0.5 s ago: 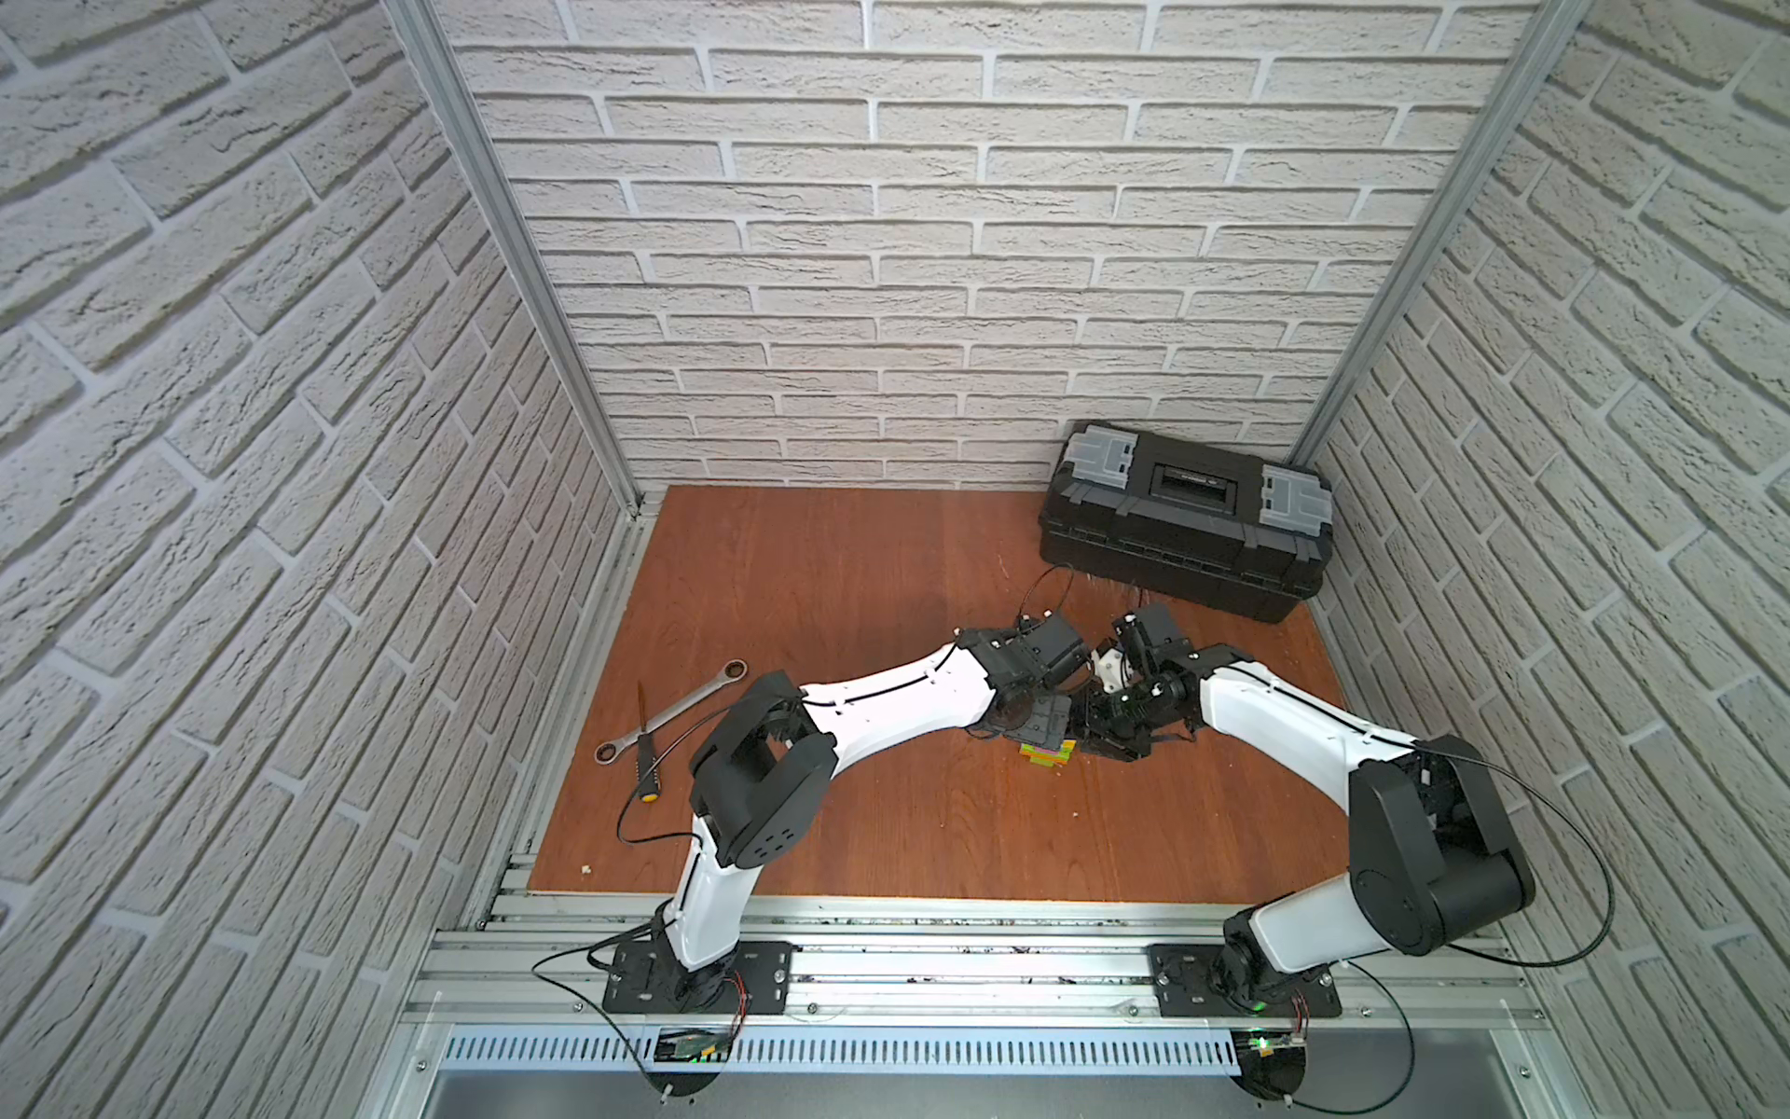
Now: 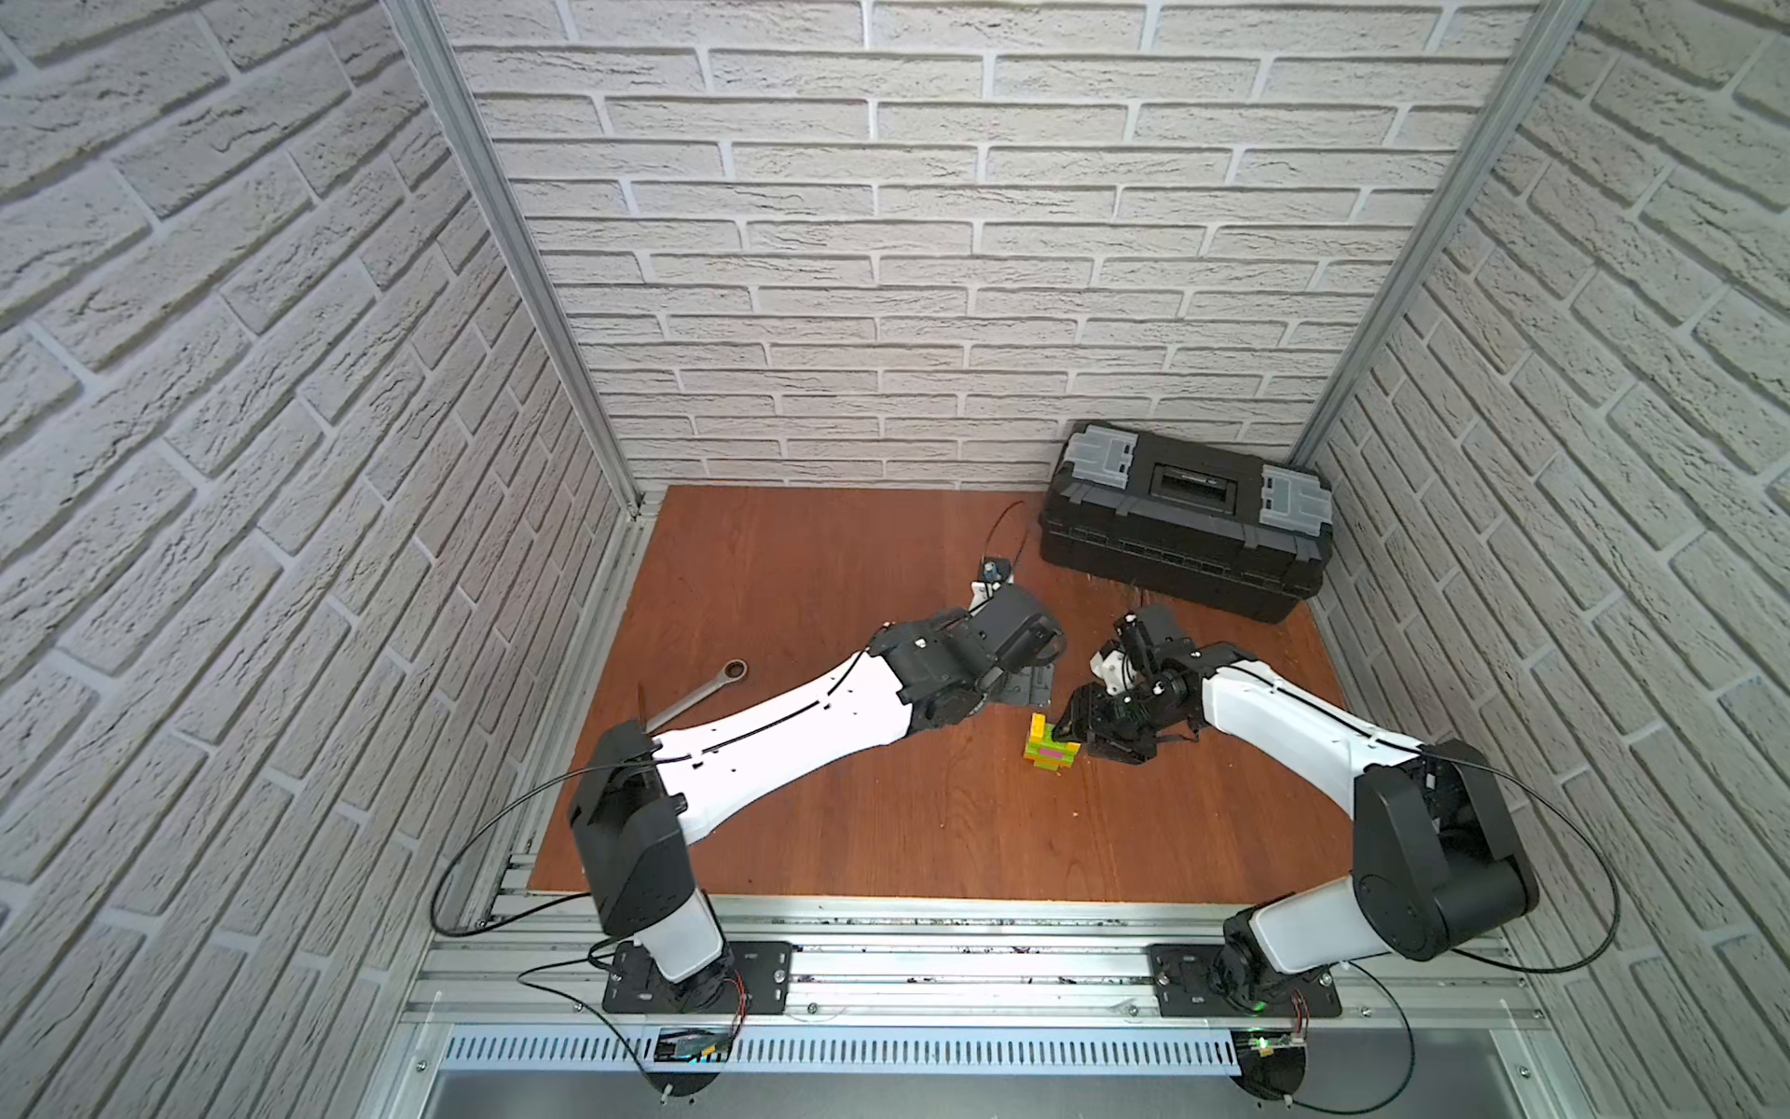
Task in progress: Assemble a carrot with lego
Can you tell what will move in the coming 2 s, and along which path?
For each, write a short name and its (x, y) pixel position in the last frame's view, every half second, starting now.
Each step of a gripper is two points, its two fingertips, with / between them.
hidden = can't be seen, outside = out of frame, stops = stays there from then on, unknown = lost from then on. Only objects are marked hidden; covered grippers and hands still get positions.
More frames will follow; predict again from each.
robot's left gripper: (965, 653)/(1038, 662) (880, 613)/(956, 621) (677, 639)/(750, 627) (651, 666)/(718, 646) (666, 678)/(729, 666)
robot's right gripper: (1054, 737)/(1087, 752) (1069, 681)/(1108, 693) (1156, 637)/(1233, 633) (1156, 675)/(1227, 679) (1130, 659)/(1196, 655)

